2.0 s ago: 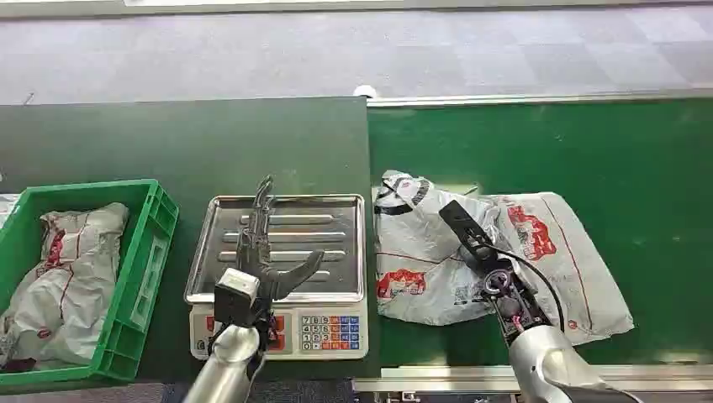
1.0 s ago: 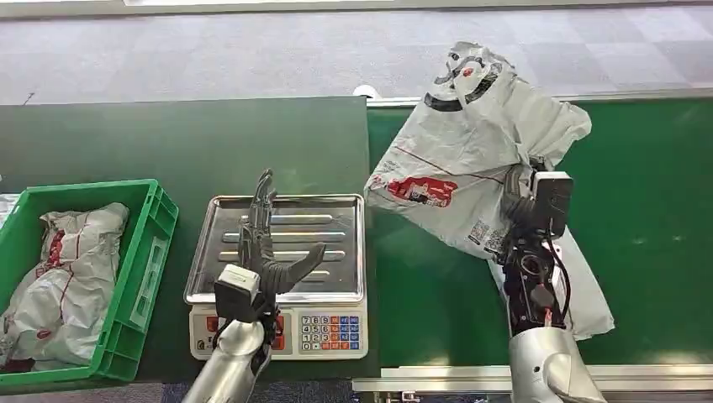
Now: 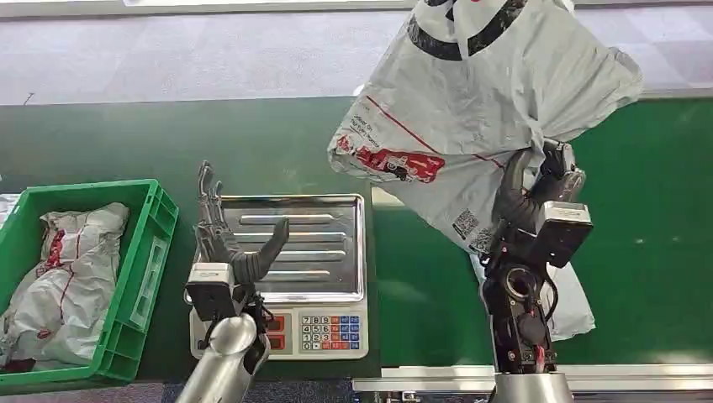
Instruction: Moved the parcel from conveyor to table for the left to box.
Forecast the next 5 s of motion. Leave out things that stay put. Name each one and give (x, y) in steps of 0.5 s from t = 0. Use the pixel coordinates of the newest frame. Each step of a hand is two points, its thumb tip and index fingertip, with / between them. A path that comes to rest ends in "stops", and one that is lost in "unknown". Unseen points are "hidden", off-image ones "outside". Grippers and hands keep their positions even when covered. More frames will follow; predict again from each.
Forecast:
white mailer parcel with black logo: (486, 109) (450, 117) (415, 125) (370, 139) (349, 171) (325, 223) (313, 229) stops
white mailer parcel with red print: (520, 267) (513, 267) (505, 267) (498, 267) (490, 267) (482, 267) (474, 267) (465, 268) (457, 269) (449, 269) (441, 270)
left robot hand: (284, 222)/(206, 164) (259, 214)/(174, 169) (234, 207)/(141, 174) (207, 200)/(106, 176) (191, 201)/(87, 179) (185, 201)/(78, 181) (188, 201)/(82, 180) (195, 201)/(90, 180) (196, 202)/(91, 180) (197, 202)/(92, 180) (205, 203)/(102, 178)
right robot hand: (527, 151)/(548, 146) (507, 155)/(527, 147) (488, 159)/(506, 149) (458, 163)/(475, 151) (420, 175)/(433, 164) (372, 204)/(382, 191) (358, 223)/(367, 209) (355, 225)/(364, 209) (352, 228)/(360, 203) (349, 230)/(355, 197) (350, 228)/(362, 187)

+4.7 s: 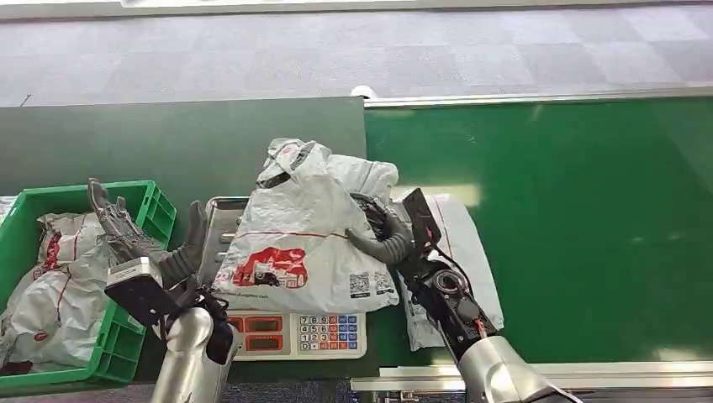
white mailer parcel with black logo: (310, 230) (311, 229) (312, 227) (313, 226) (313, 226) (313, 226) (313, 226) (312, 223) (301, 215) (278, 196) (202, 139)
white mailer parcel with red print: (446, 269) (437, 270) (429, 270) (423, 271) (420, 271) stops
left robot hand: (197, 203)/(92, 180) (210, 203)/(108, 176) (224, 204)/(124, 172) (243, 208)/(150, 170) (272, 217)/(192, 173) (312, 243)/(259, 188) (354, 274)/(333, 206) (343, 254)/(332, 222) (306, 234)/(299, 224) (268, 220)/(270, 211) (171, 199)/(185, 189)
right robot hand: (348, 232)/(353, 195) (352, 226)/(368, 182) (357, 220)/(382, 169) (368, 210)/(402, 157) (390, 196)/(428, 147) (394, 189)/(433, 142) (393, 185)/(433, 138) stops

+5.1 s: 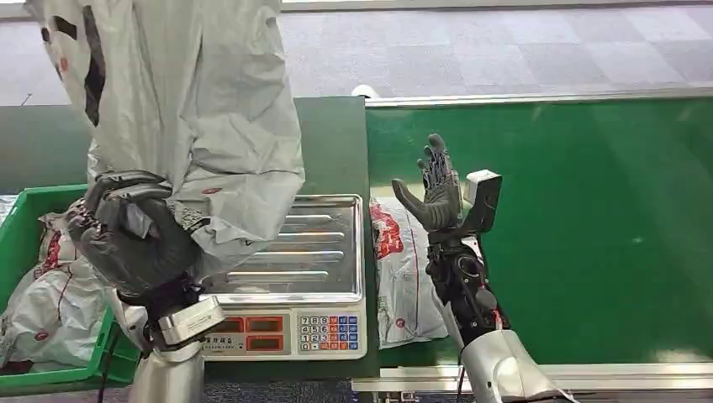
white mailer parcel with black logo: (178, 128) (87, 139) (80, 191) (47, 215) (24, 230) (47, 219) (37, 208) (37, 210) (37, 212) (45, 216) (85, 238)
left robot hand: (145, 201)/(162, 190) (50, 209)/(70, 195) (53, 220)/(69, 212) (24, 243)/(31, 233) (2, 259)/(4, 248) (19, 246)/(33, 234) (0, 245)/(3, 235) (0, 245)/(3, 236) (0, 244)/(2, 234) (4, 236)/(6, 223) (15, 227)/(19, 213)
right robot hand: (394, 181)/(435, 137) (401, 195)/(441, 151) (409, 199)/(448, 157) (401, 201)/(440, 156) (395, 203)/(433, 156) stops

